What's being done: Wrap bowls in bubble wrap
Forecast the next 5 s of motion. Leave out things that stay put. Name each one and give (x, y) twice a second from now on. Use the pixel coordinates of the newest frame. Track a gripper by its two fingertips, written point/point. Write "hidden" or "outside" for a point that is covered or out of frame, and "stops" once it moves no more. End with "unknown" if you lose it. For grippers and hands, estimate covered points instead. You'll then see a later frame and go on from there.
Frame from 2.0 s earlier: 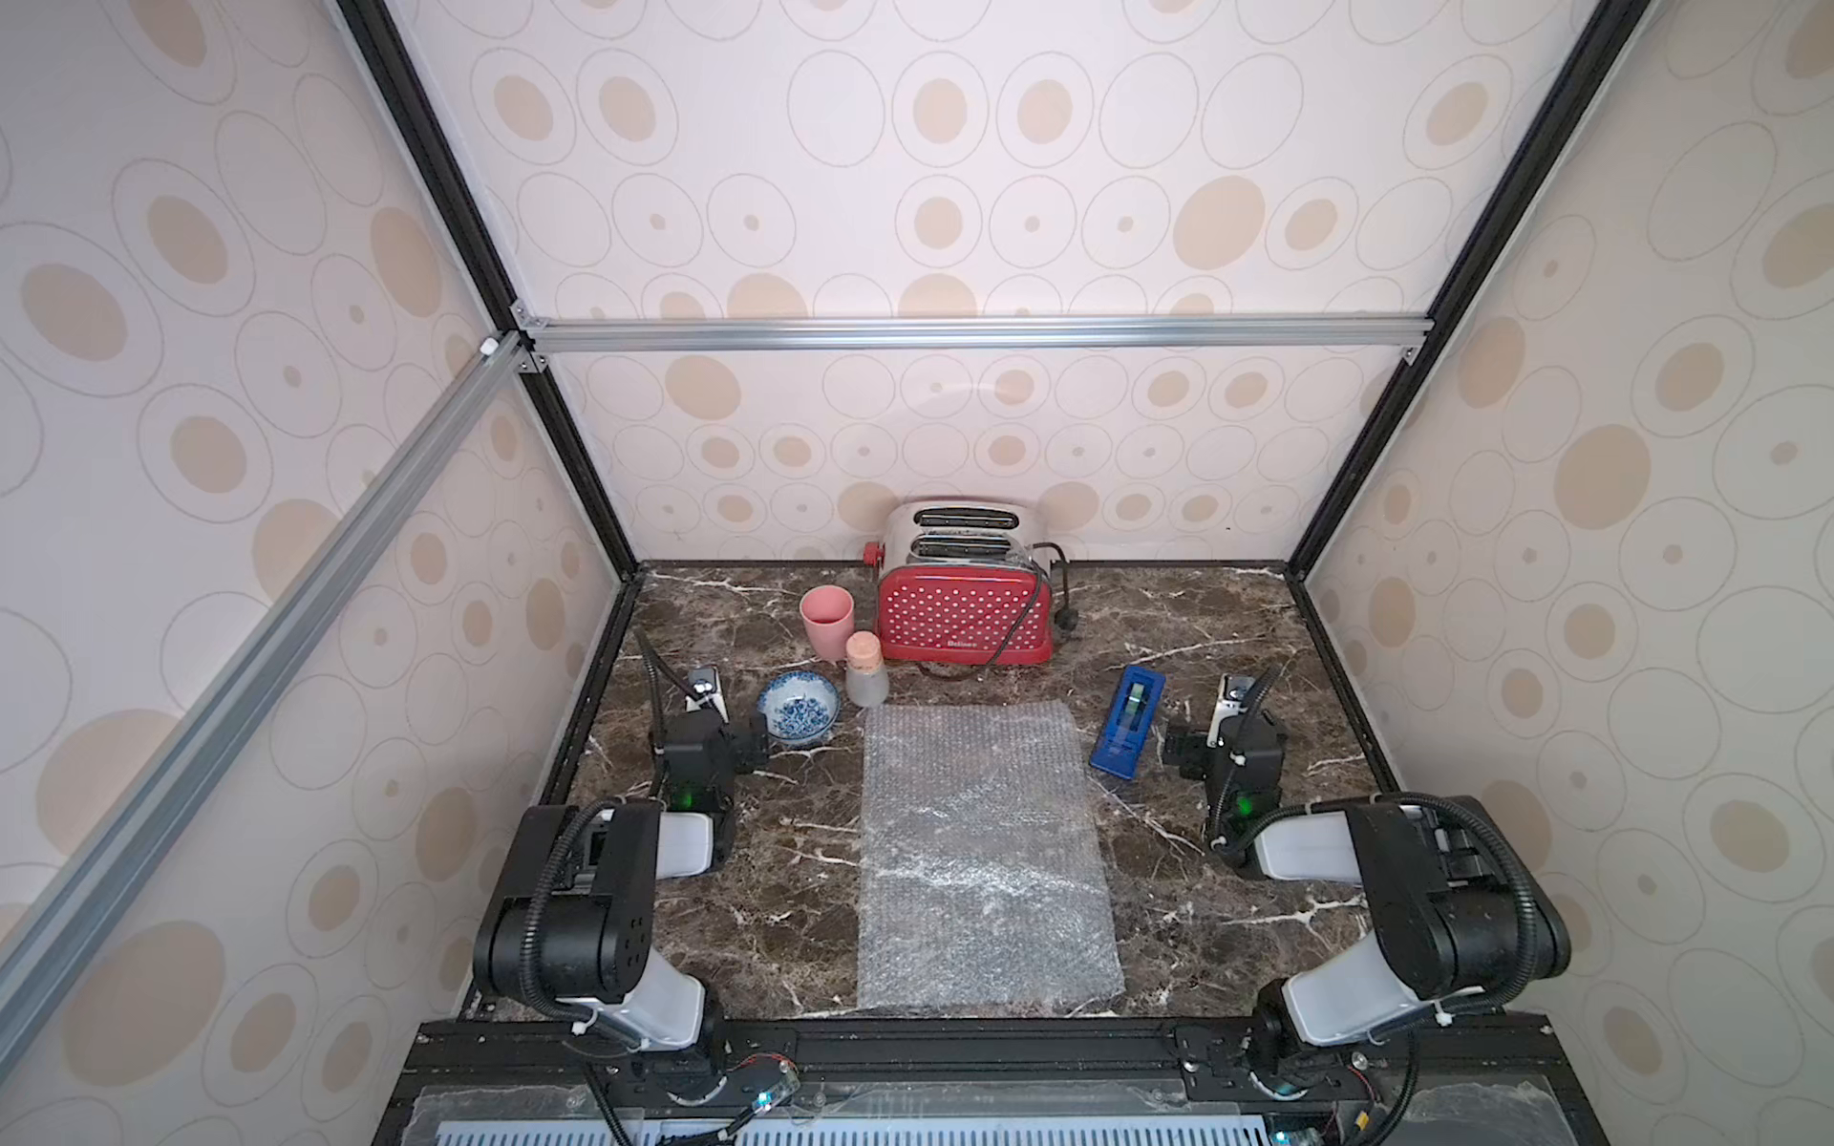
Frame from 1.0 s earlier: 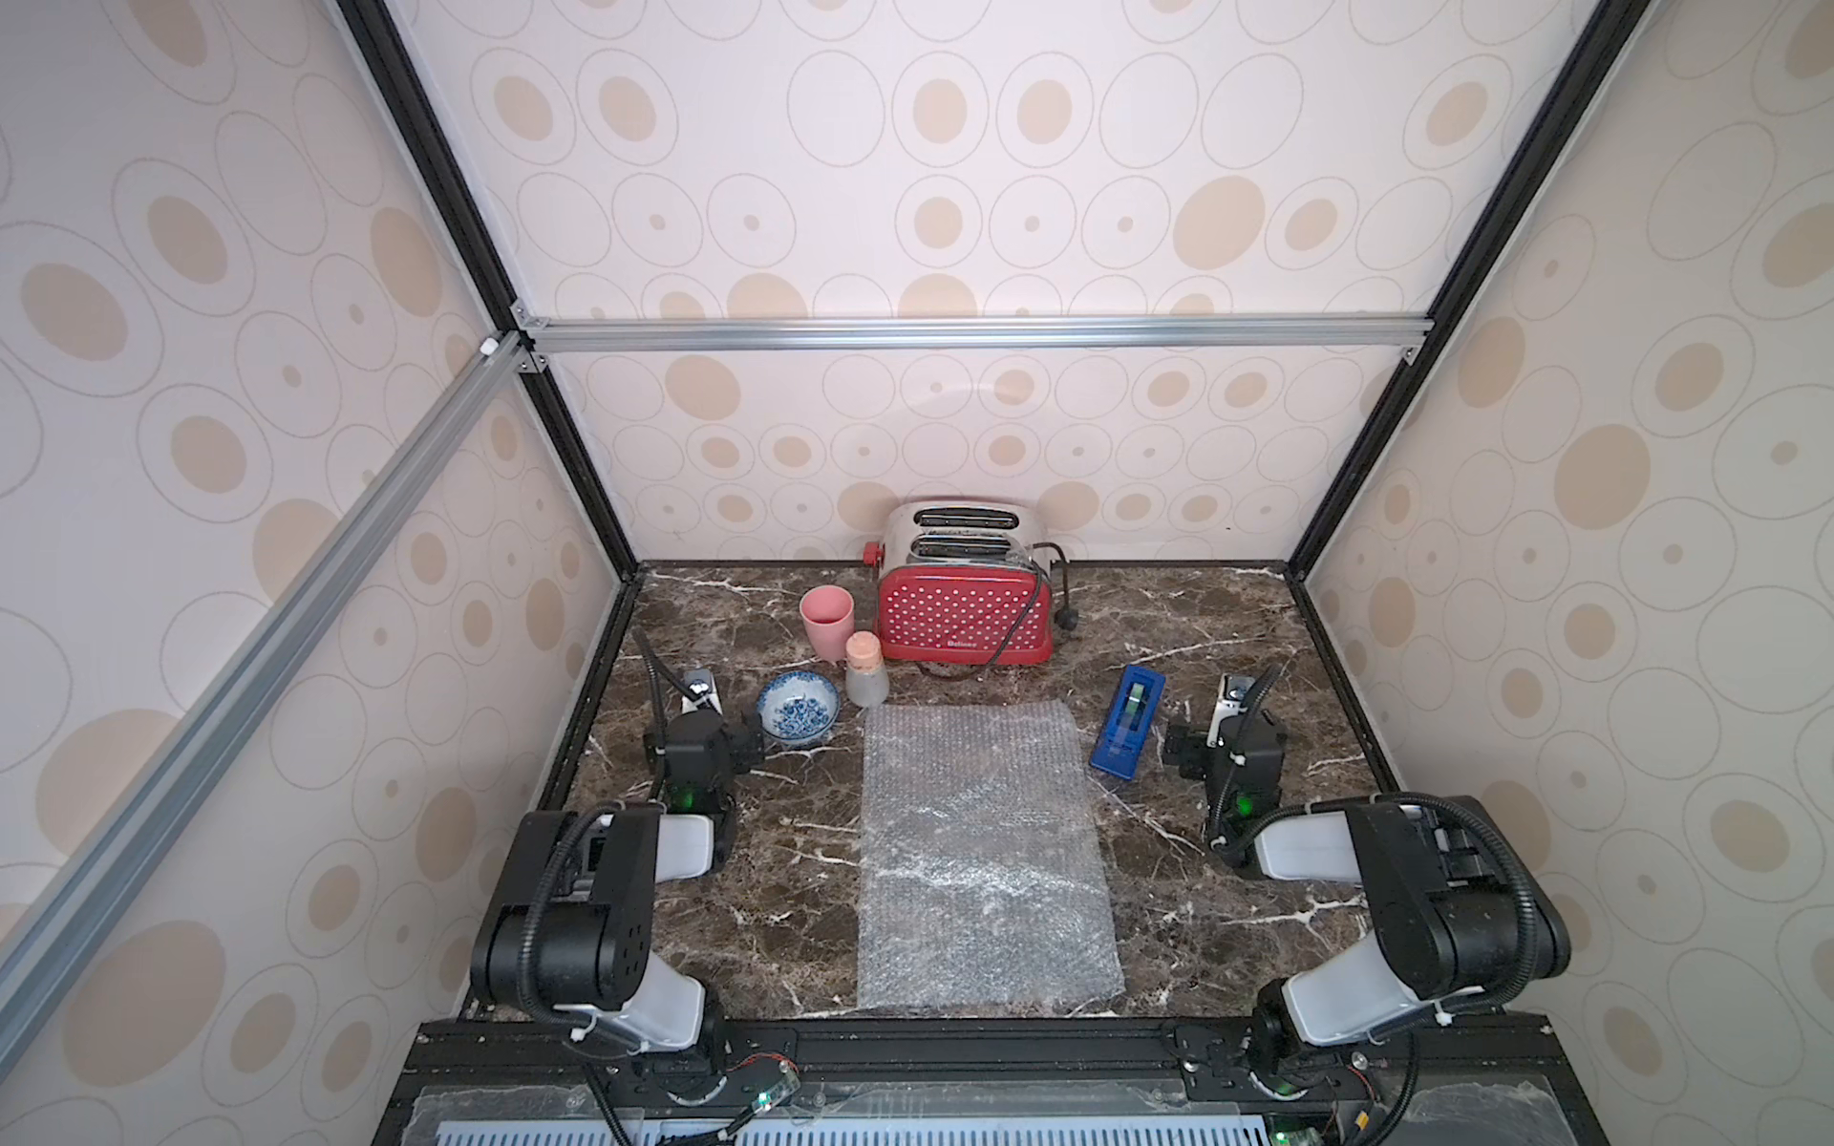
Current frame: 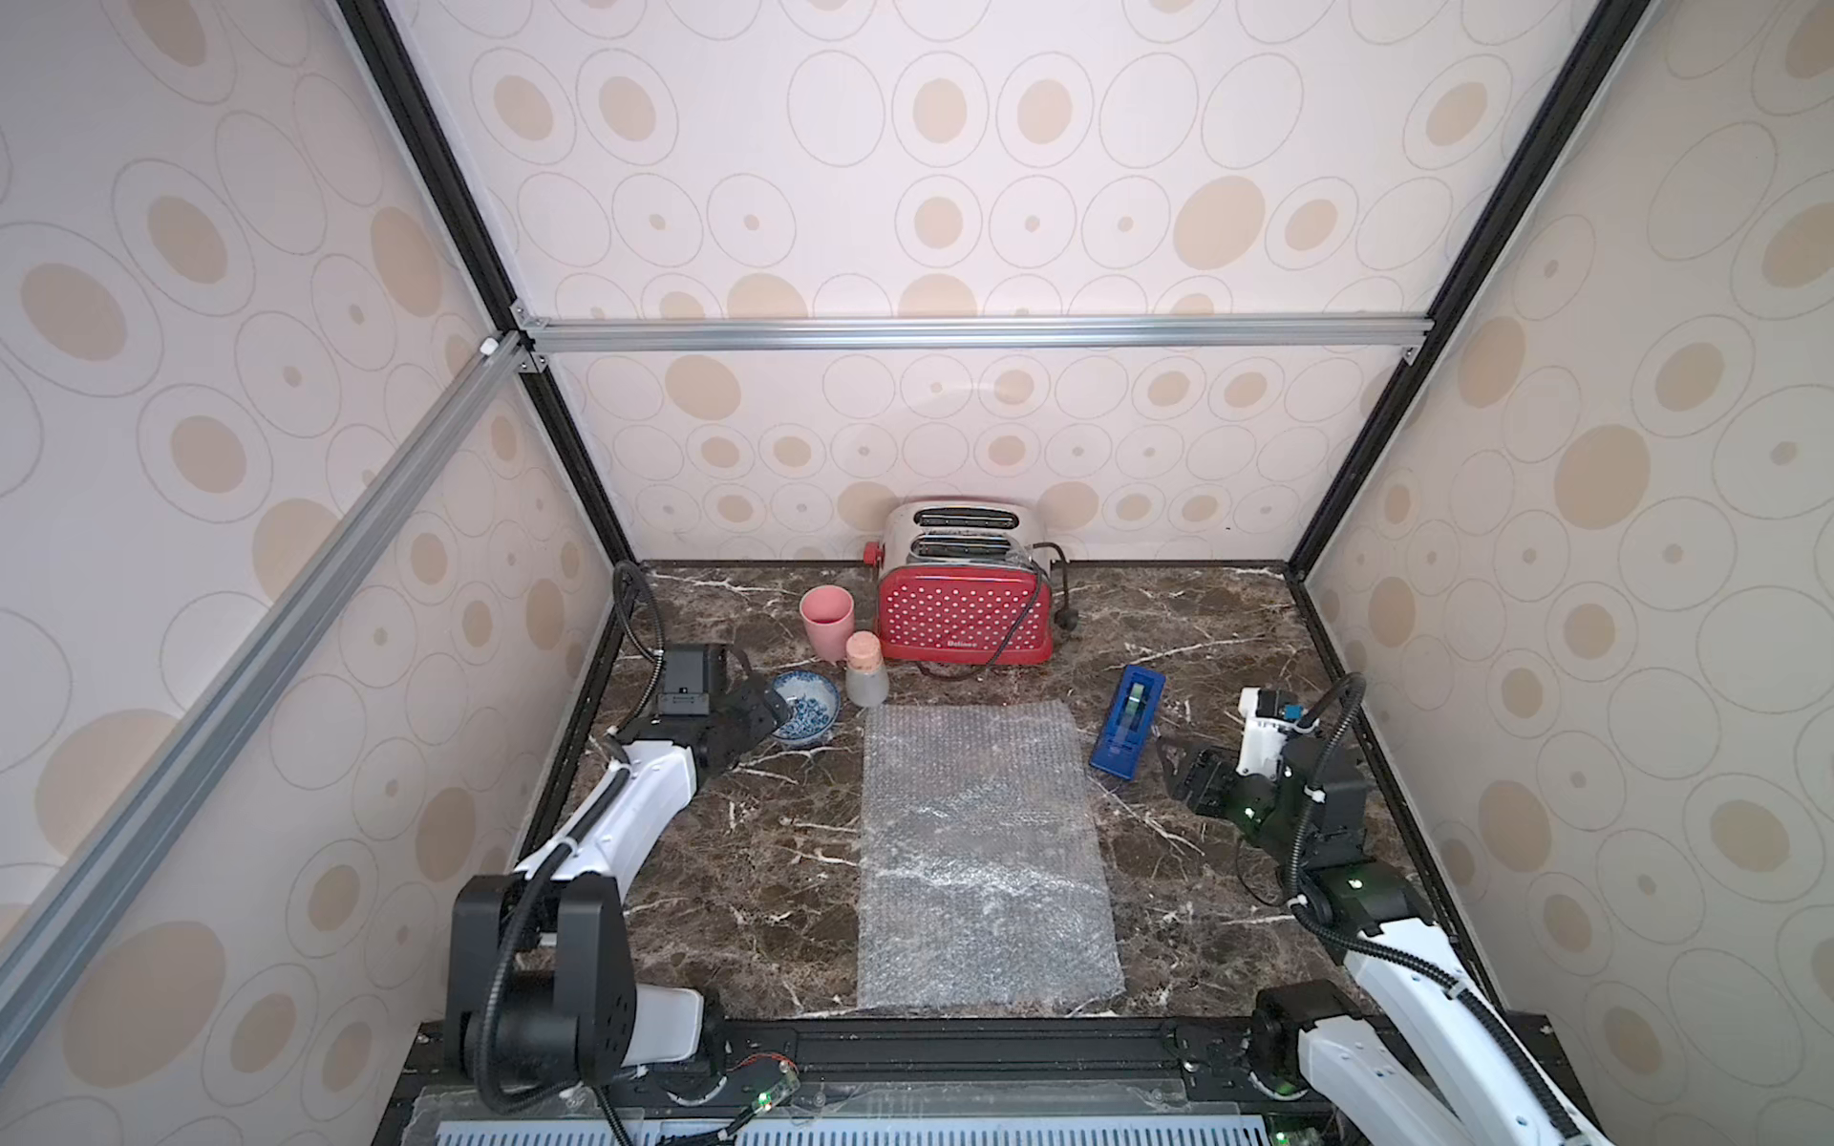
blue and white bowl: (799, 705) (799, 705) (802, 702) (802, 706) (832, 712) (935, 759) (973, 788) (980, 794) stops
robot's left gripper: (732, 738)/(778, 701) (756, 732)/(781, 709) (767, 729)/(773, 723) (768, 725)/(769, 724) (775, 725)/(777, 724) (921, 780)/(922, 780) (934, 798)/(936, 798) (939, 799)/(940, 798) (948, 796)/(949, 796) (942, 806)/(954, 803) (902, 773)/(965, 760)
robot's right gripper: (1165, 738)/(1210, 746) (1161, 747)/(1205, 758) (1163, 747)/(1207, 758) (1164, 747)/(1208, 758) (1165, 747)/(1208, 759) (1165, 746)/(1208, 758) (1167, 746)/(1210, 758) (1162, 752)/(1207, 764) (1162, 752)/(1207, 764) (1162, 752)/(1207, 764) (1125, 727)/(1162, 733)

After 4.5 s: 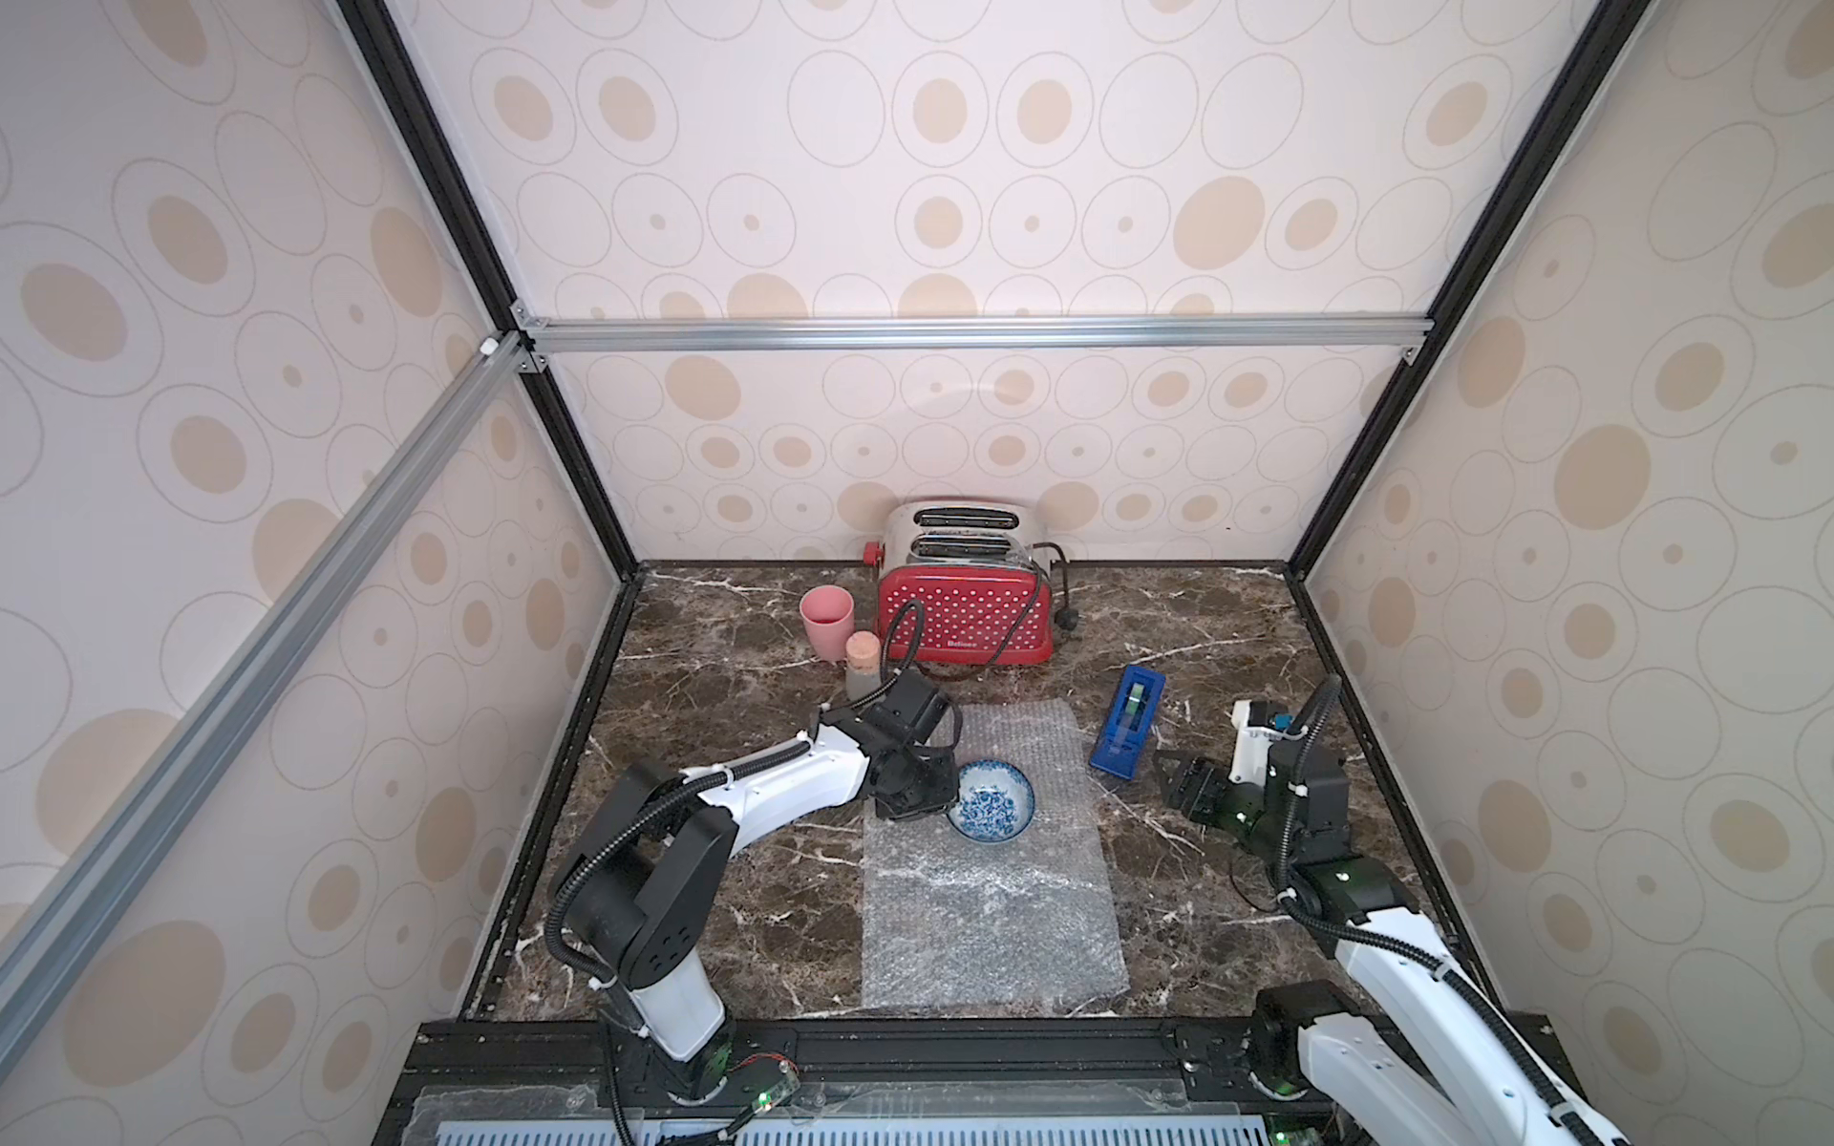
robot's left gripper: (942, 806)/(954, 803) (902, 773)/(965, 760) (850, 789)/(914, 780) (831, 800)/(895, 788) (835, 804)/(898, 792) (835, 810)/(898, 797) (838, 793)/(897, 778) (839, 796)/(898, 781) (823, 744)/(881, 719) (840, 721)/(883, 704) (857, 713)/(884, 703)
robot's right gripper: (1162, 752)/(1207, 764) (1125, 727)/(1162, 733) (1062, 649)/(1086, 650) (1064, 691)/(1087, 691) (1057, 702)/(1070, 701) (1047, 693)/(1047, 693) (1009, 767)/(1009, 767) (987, 797)/(987, 797) (984, 819)/(984, 819) stops

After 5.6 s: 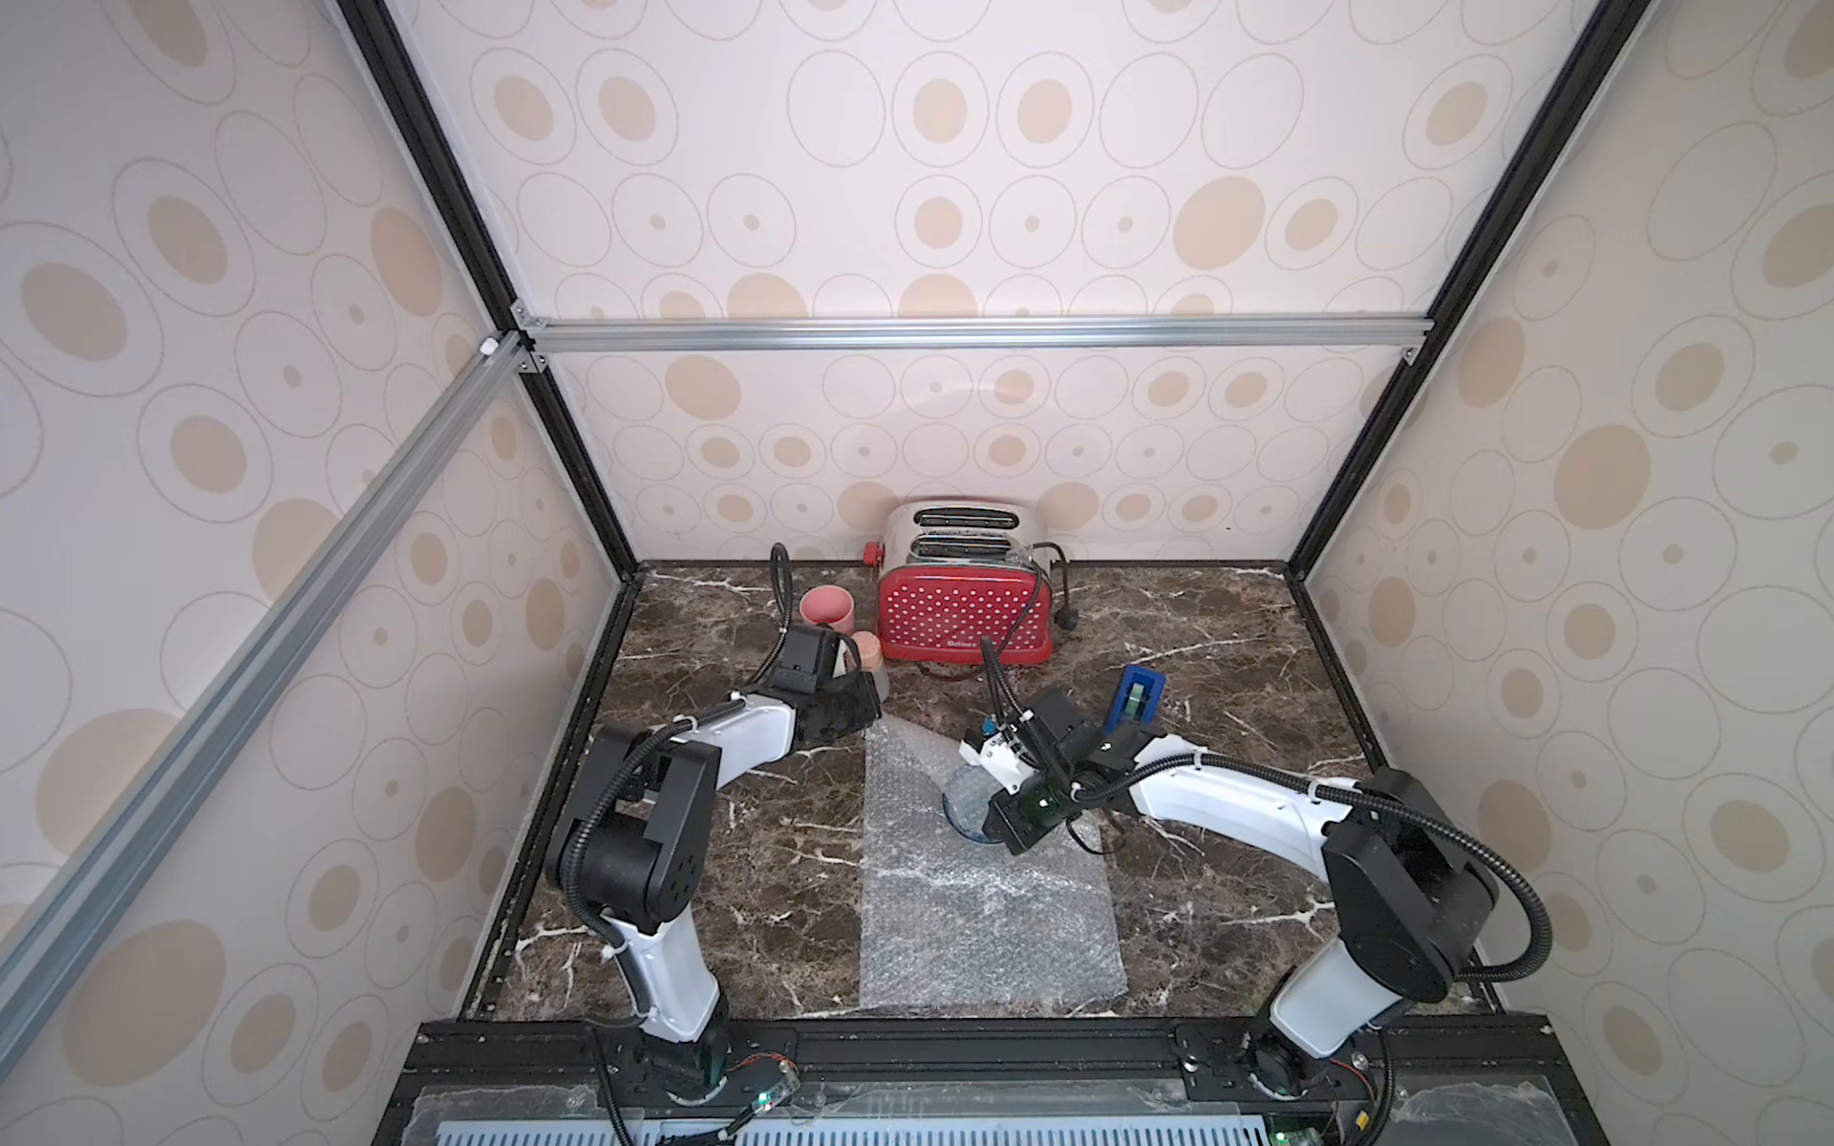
robot's left gripper: (875, 705)/(876, 705) (898, 705)/(899, 705) (953, 744)/(954, 744) (984, 761)/(985, 761) (990, 774)/(990, 773) (987, 779)/(988, 779) (992, 794)/(993, 794) (994, 807)/(994, 806) stops
robot's right gripper: (984, 827)/(984, 827) (983, 825)/(983, 825) (984, 826)/(984, 826) (990, 830)/(990, 830) (982, 820)/(984, 819) (979, 821)/(981, 820) (976, 819)/(978, 818) (978, 827)/(984, 824) (991, 821)/(999, 816) (966, 955)/(972, 927) (888, 992)/(896, 951)

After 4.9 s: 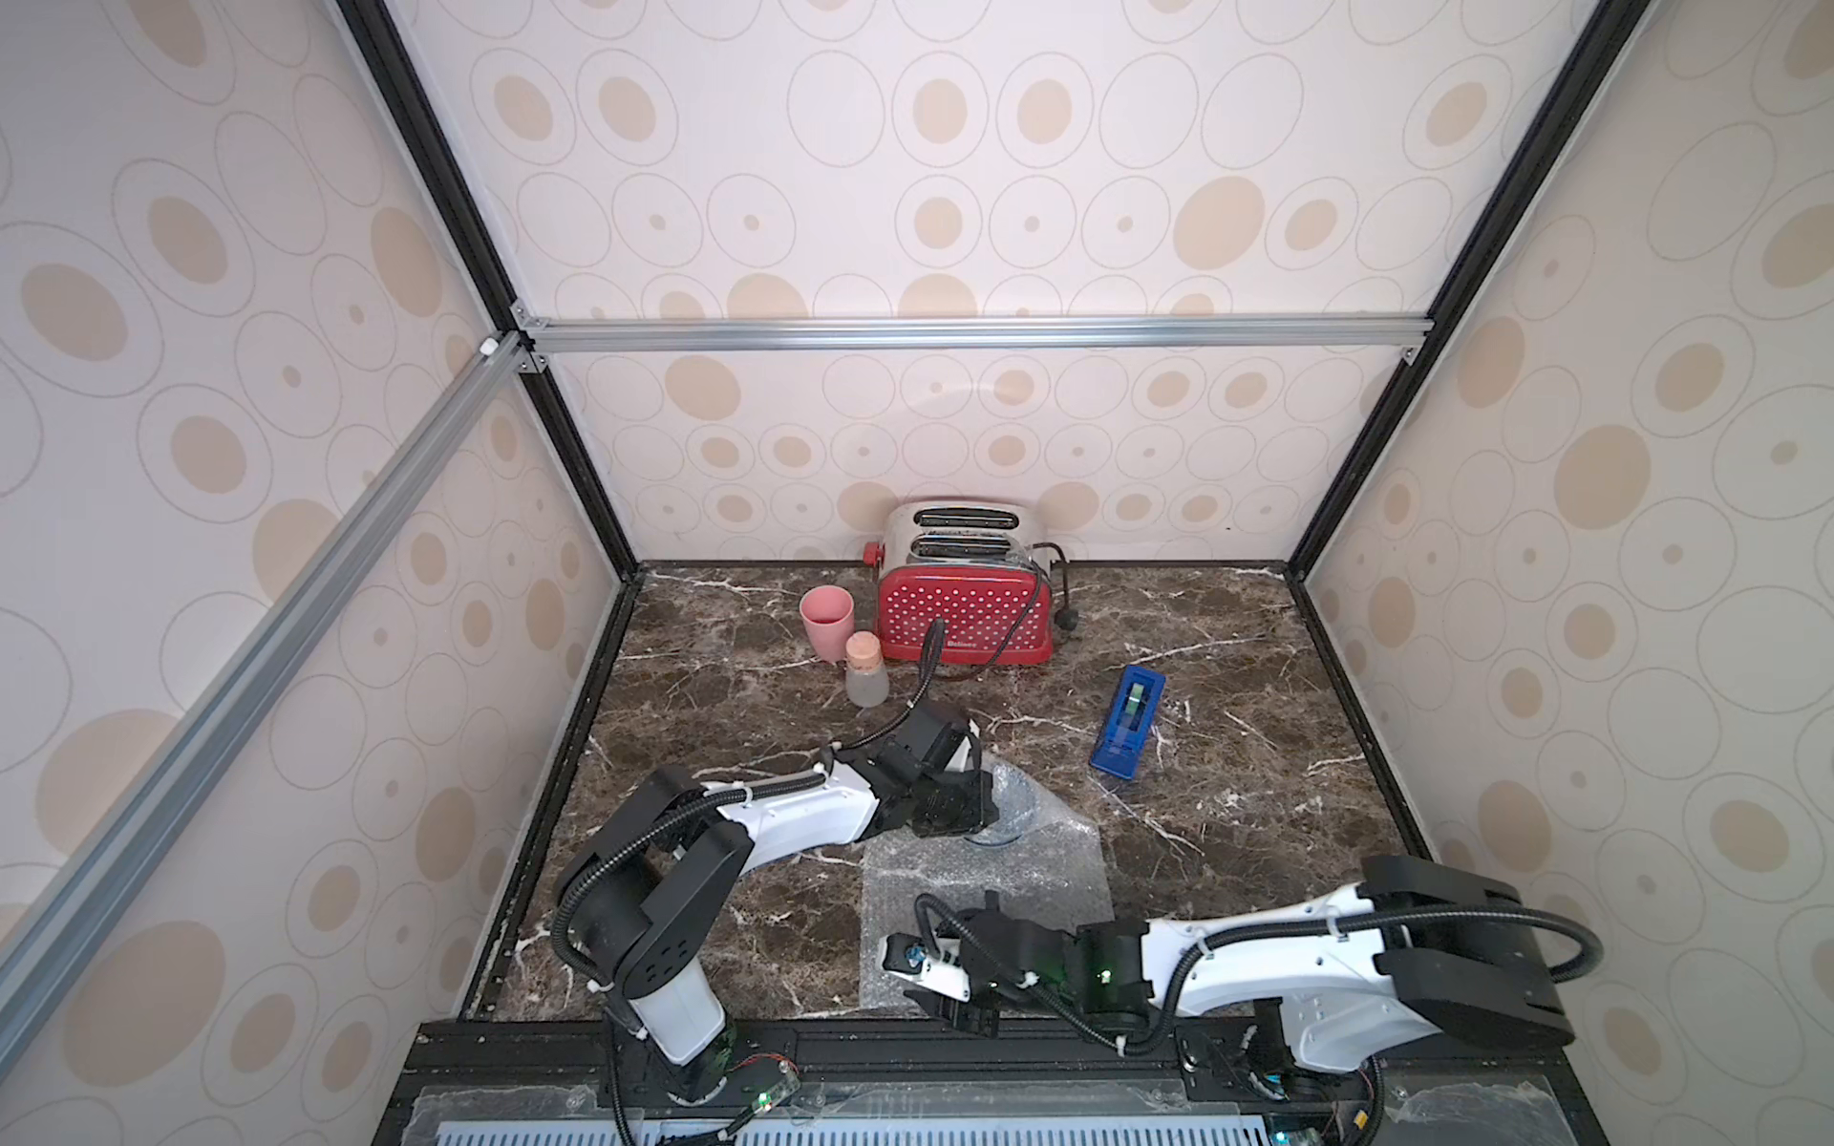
clear bubble wrap sheet: (989, 888) (989, 888) (989, 888) (991, 886) (1002, 877) (1015, 875) (1023, 873) (1030, 868) (1035, 852) (1029, 834) (1016, 816)
robot's right gripper: (899, 988)/(906, 951) (883, 1006)/(891, 961) (875, 993)/(878, 976) (874, 969)/(874, 969) (936, 901)/(936, 901) (996, 844)/(996, 844) (1027, 828)/(1027, 828) (1037, 809)/(1037, 809) (1038, 773)/(1038, 773) (1023, 754)/(1023, 754) (1007, 754)/(1007, 754)

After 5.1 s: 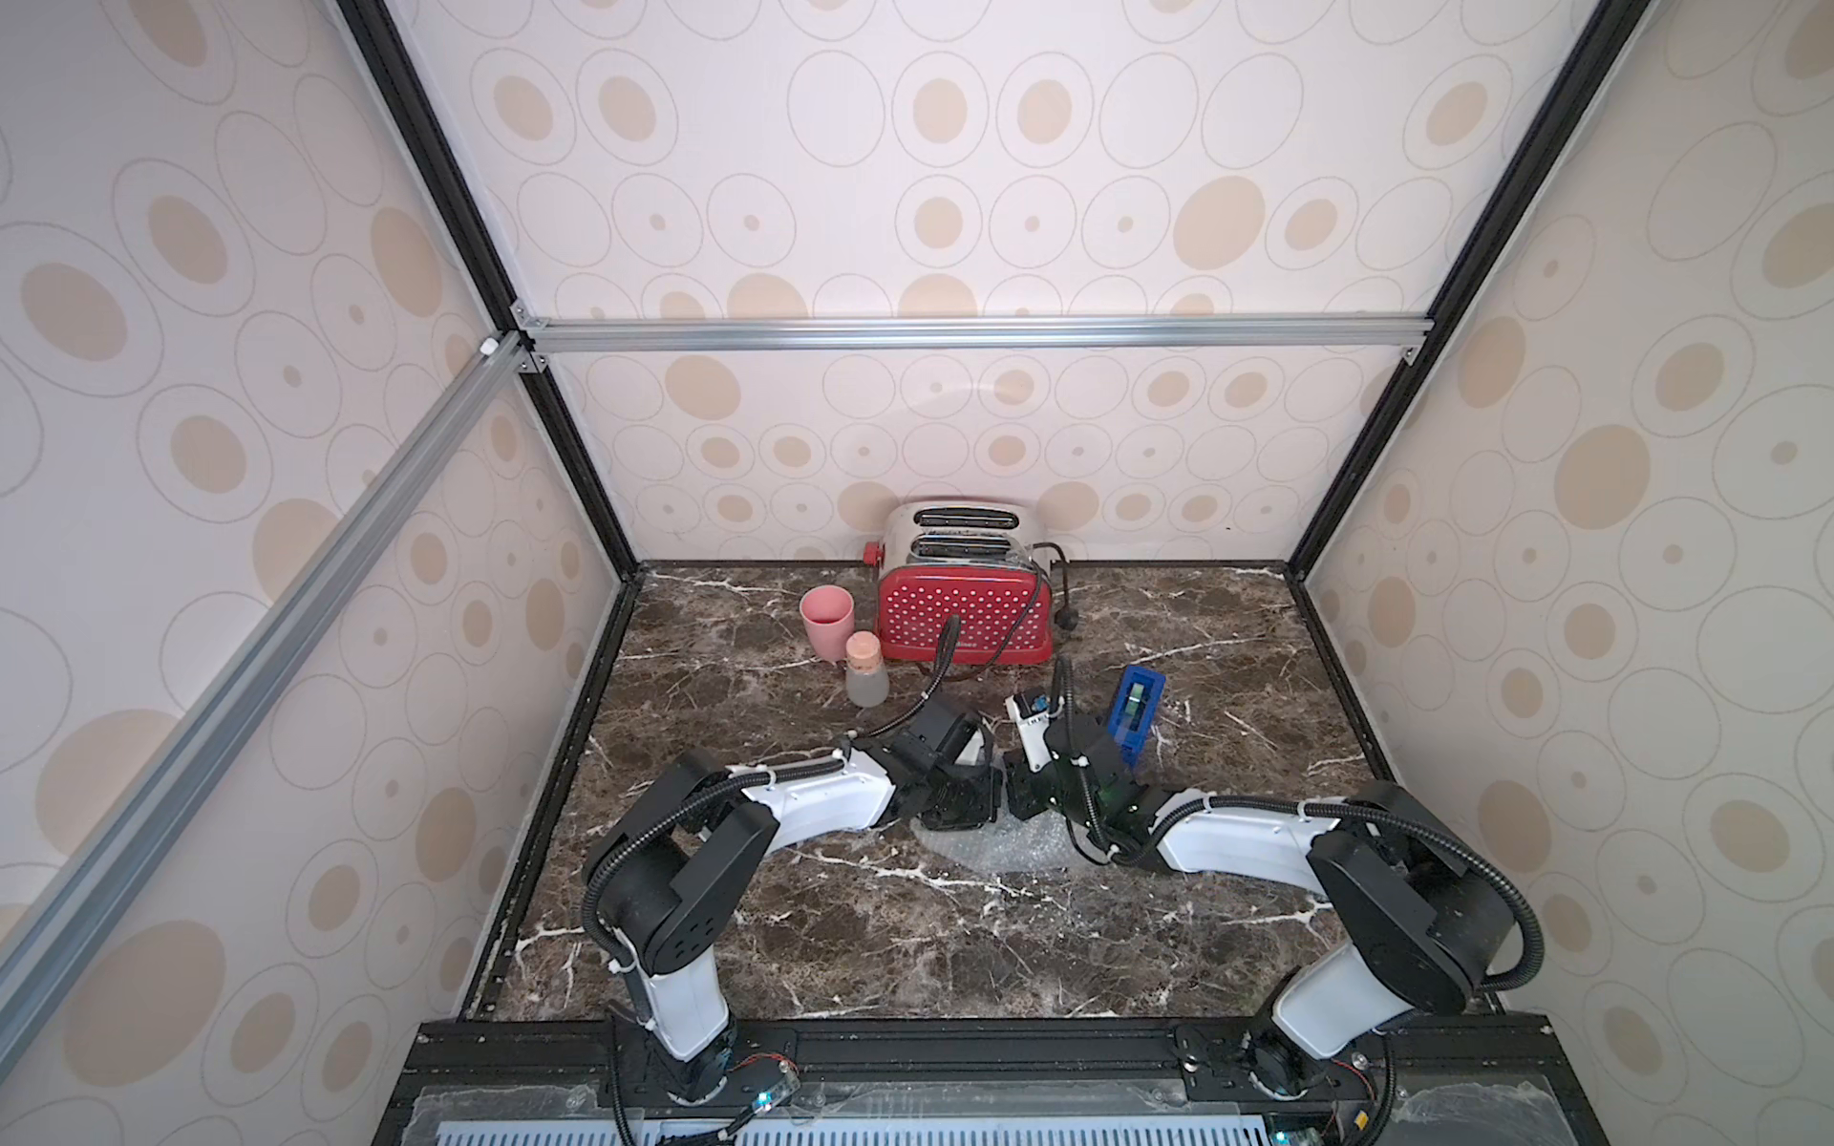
robot's left gripper: (1004, 815)/(1005, 815) (999, 818)/(1008, 817) (976, 819)/(1005, 819) (927, 773)/(951, 774) (920, 761)/(964, 760) (934, 785)/(969, 785) (939, 792)/(973, 792) (945, 794)/(978, 795) (909, 781)/(961, 781) (936, 757)/(986, 759) (933, 748)/(981, 747)

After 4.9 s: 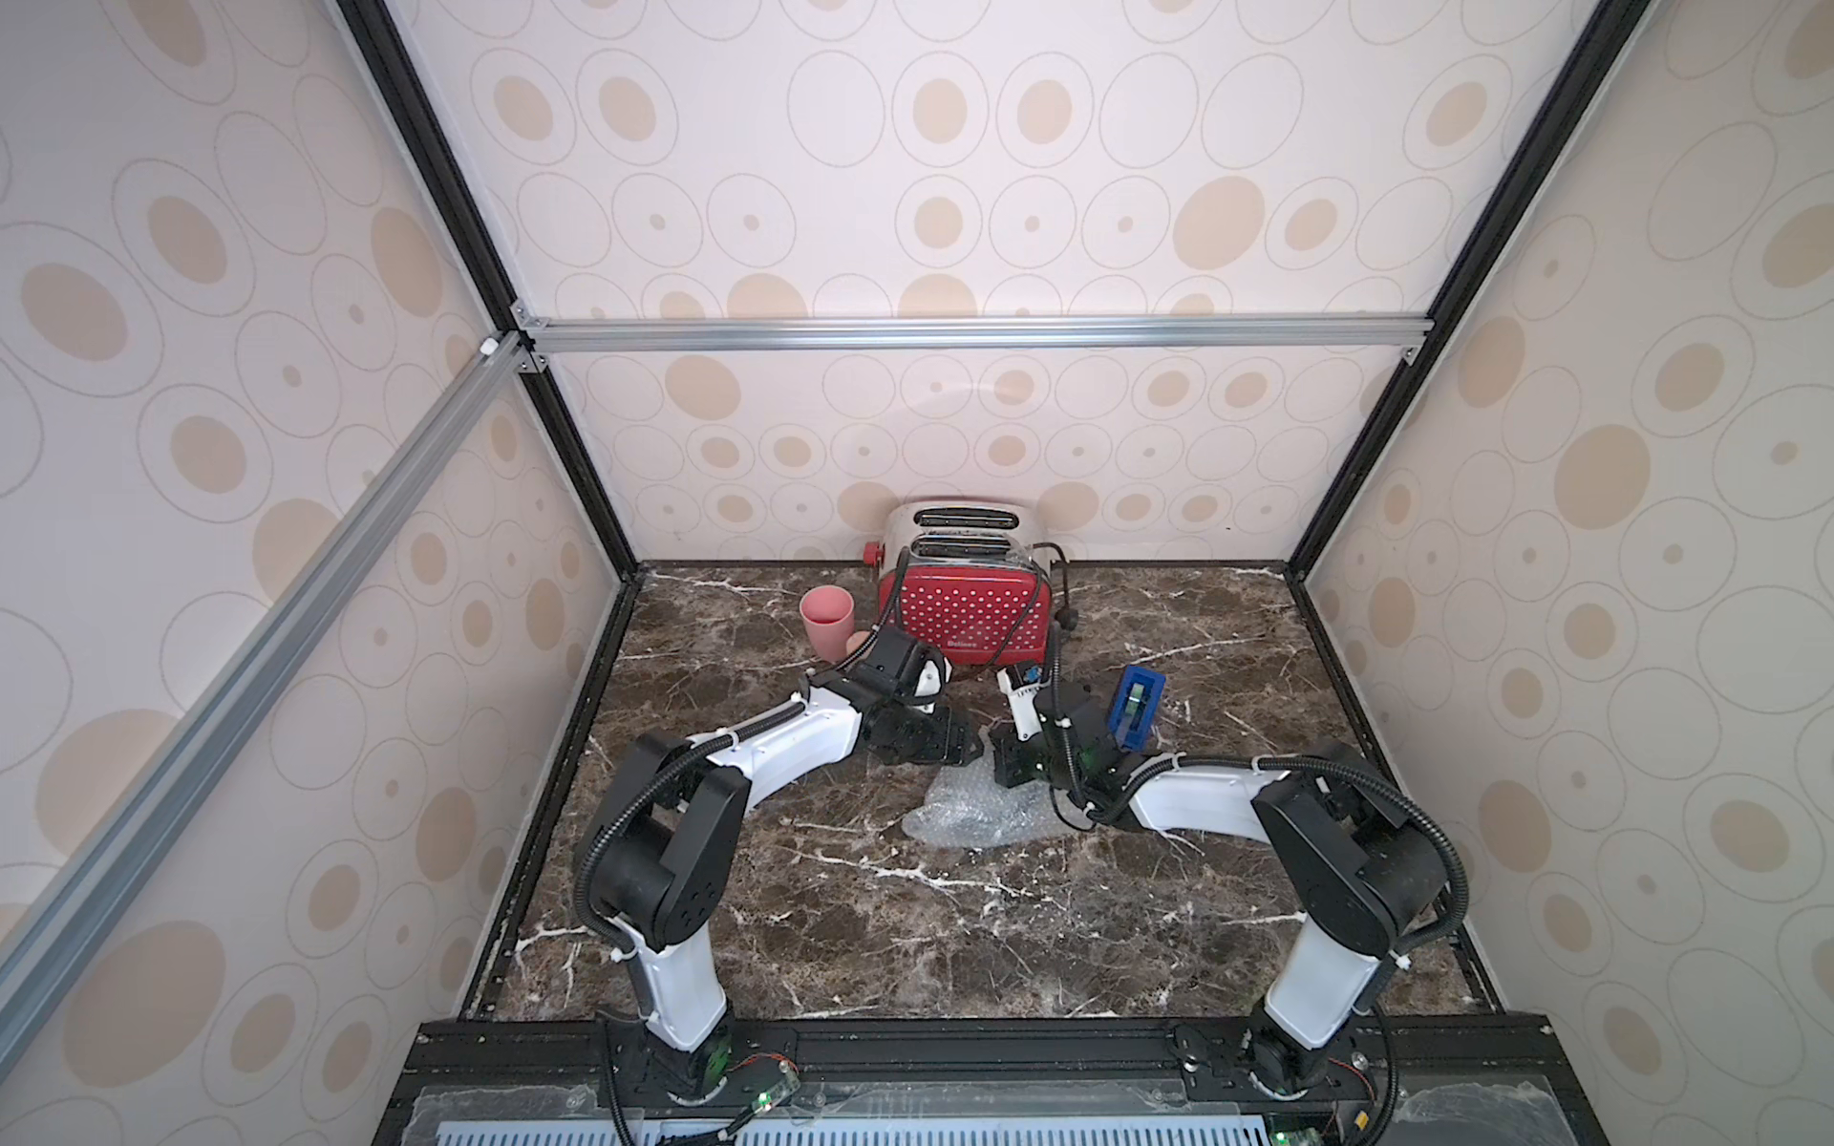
robot's right gripper: (992, 732)/(992, 732) (992, 734)/(992, 734) (992, 725)/(1014, 717) (1073, 766)/(1120, 762) (1155, 817)/(1190, 844) (1142, 807)/(1151, 818) (1122, 743)/(1122, 743) (1014, 737)/(1014, 737) (960, 760)/(960, 760) (954, 769)/(954, 769) (967, 789)/(967, 789)

